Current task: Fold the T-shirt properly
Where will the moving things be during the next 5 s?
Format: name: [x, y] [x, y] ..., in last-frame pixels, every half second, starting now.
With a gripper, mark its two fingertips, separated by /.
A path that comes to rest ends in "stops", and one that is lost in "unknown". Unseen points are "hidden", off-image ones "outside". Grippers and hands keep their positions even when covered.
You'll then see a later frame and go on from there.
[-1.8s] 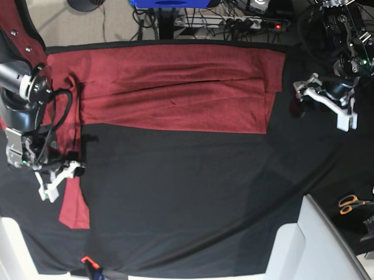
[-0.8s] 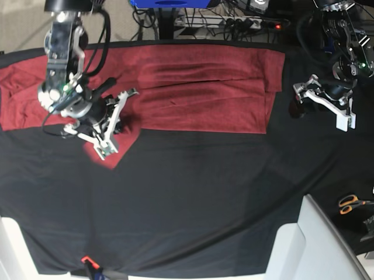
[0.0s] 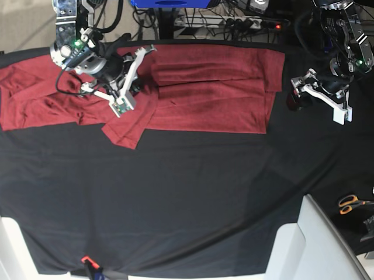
robot's left gripper: [317, 102]/[293, 108] [317, 102]/[293, 108] [318, 97]/[294, 103] [315, 92]/[289, 94] [353, 93]/[328, 95] [350, 86]/[325, 83] stops
robot's right gripper: [142, 91]/[141, 92] [147, 115]/[127, 126] [121, 136]/[104, 141] [113, 136]/[113, 136] [177, 106]/[176, 107] [228, 101]/[227, 102] [254, 96]/[253, 97] [254, 102]/[253, 103] [256, 96]/[255, 97] [257, 100]/[256, 101] [258, 103]/[257, 104]

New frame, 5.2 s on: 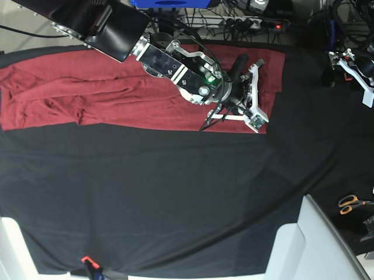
red T-shirt: [144, 88] [144, 88] [144, 88] [144, 88] [144, 88] [143, 88] [143, 88] [153, 89] [157, 91] [149, 91] [142, 92]
robot's left gripper: [351, 88]/[326, 85] [351, 88]/[326, 85] [350, 88]/[325, 85] [346, 80]/[322, 79] [303, 95]/[283, 95] [279, 97]/[259, 97] [259, 104]/[242, 104] [268, 106]/[266, 106] [303, 105]/[301, 104] [259, 93]/[257, 92] [221, 102]/[218, 101]
robot's right gripper: [258, 103]/[257, 104] [265, 89]/[265, 90] [278, 89]/[265, 104] [209, 175]/[176, 188] [135, 132]/[105, 136] [137, 123]/[107, 127] [137, 123]/[107, 127] [137, 123]/[107, 127] [137, 123]/[107, 127] [138, 122]/[108, 127] [138, 119]/[108, 124]

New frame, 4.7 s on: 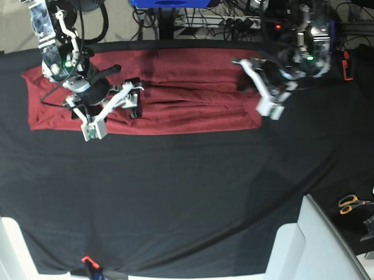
red T-shirt: [146, 92] [139, 92] [135, 92] [133, 92] [132, 92] stops
robot's left gripper: [240, 91]/[238, 90] [210, 106]/[207, 105] [188, 110]/[186, 109] [178, 114]/[175, 113] [172, 111]/[170, 110] [170, 113]/[167, 112] [161, 117]/[148, 112] [155, 126]/[134, 118] [168, 146]/[156, 143] [209, 120]/[209, 120] [191, 113]/[191, 113]
robot's right gripper: [138, 119]/[108, 124] [138, 119]/[108, 124] [138, 120]/[108, 124] [137, 120]/[107, 124] [137, 120]/[107, 124] [138, 120]/[108, 124] [137, 120]/[107, 124] [104, 134]/[75, 133] [103, 133]/[74, 132] [105, 131]/[76, 130] [105, 126]/[76, 125]

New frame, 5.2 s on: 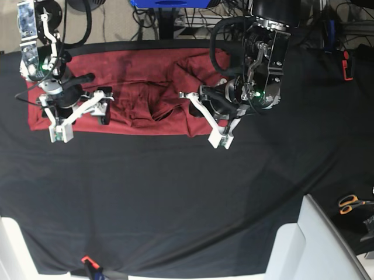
robot's left gripper: [192, 113]/[192, 113] [185, 100]/[184, 100] [156, 84]/[156, 84] [140, 83]/[140, 82] [173, 98]/[173, 98] [178, 98]/[178, 98] [162, 114]/[162, 114] [146, 137]/[146, 137] [171, 103]/[171, 103] [169, 110]/[169, 110] [159, 122]/[159, 122]

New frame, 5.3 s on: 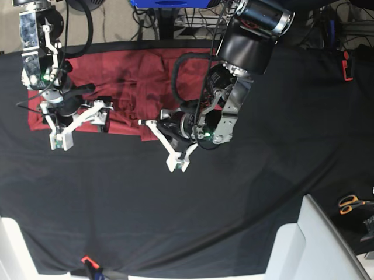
robot's left gripper: [157, 129]/[157, 129] [170, 145]/[170, 145] [325, 108]/[325, 108] [334, 94]/[334, 94] [331, 91]/[331, 91] [333, 90]/[333, 90] stops
robot's right gripper: [104, 134]/[76, 132] [107, 131]/[79, 130] [170, 88]/[140, 94] [164, 74]/[134, 76] [149, 76]/[120, 74] [147, 71]/[130, 70] [139, 62]/[138, 62] [138, 64]/[137, 64] [129, 61]/[128, 61] [129, 54]/[128, 54] [131, 55]/[124, 55]

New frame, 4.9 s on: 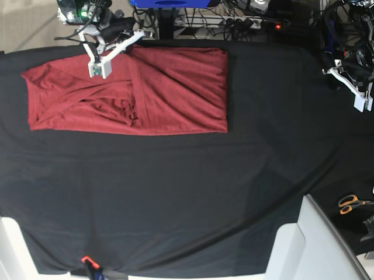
robot's right gripper: [128, 54]/[127, 54] [134, 98]/[121, 97] [145, 135]/[132, 135] [148, 138]/[136, 138] [141, 136]/[140, 136] [134, 144]/[134, 144] [129, 142]/[128, 142] [70, 164]/[48, 154] [19, 101]/[6, 86] [41, 105]/[28, 92] [61, 103]/[46, 93]

